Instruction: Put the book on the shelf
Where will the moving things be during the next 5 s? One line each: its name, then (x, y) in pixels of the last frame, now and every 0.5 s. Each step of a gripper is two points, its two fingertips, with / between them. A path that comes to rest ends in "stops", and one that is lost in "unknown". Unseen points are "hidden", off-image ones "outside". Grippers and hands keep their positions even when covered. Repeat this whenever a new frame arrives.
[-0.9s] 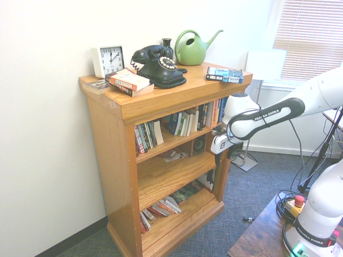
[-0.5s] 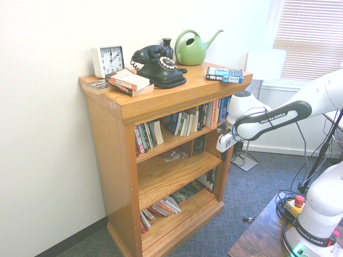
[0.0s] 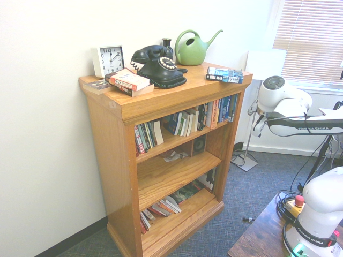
blue paperback book: (225, 75) (225, 75) (222, 75) (221, 75) (220, 75) (220, 75) (221, 75) (221, 75) (232, 74) (238, 104) (232, 128)
robot gripper: (256, 137)/(260, 128) (247, 96)/(249, 81) (237, 87)/(239, 70) (232, 84)/(234, 68) (230, 84)/(231, 67) (227, 83)/(228, 67) (226, 81)/(227, 68) (227, 78)/(227, 71) (237, 78)/(239, 72) (243, 113)/(247, 109) (237, 142)/(242, 138)

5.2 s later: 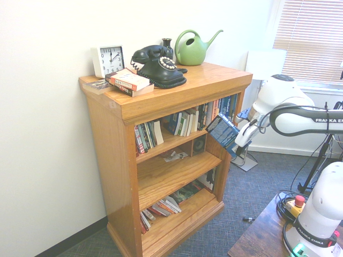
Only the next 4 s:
blue paperback book: (226, 134) (205, 131) (190, 133) (183, 133) (177, 131) (171, 130) (170, 131) stops
robot gripper: (232, 149)/(237, 146) (212, 148)/(217, 144) (196, 150)/(201, 147) (188, 148)/(193, 146) (181, 145)/(186, 142) (175, 141)/(180, 139) (178, 143)/(185, 139) (180, 146)/(190, 140) (183, 147)/(194, 140)

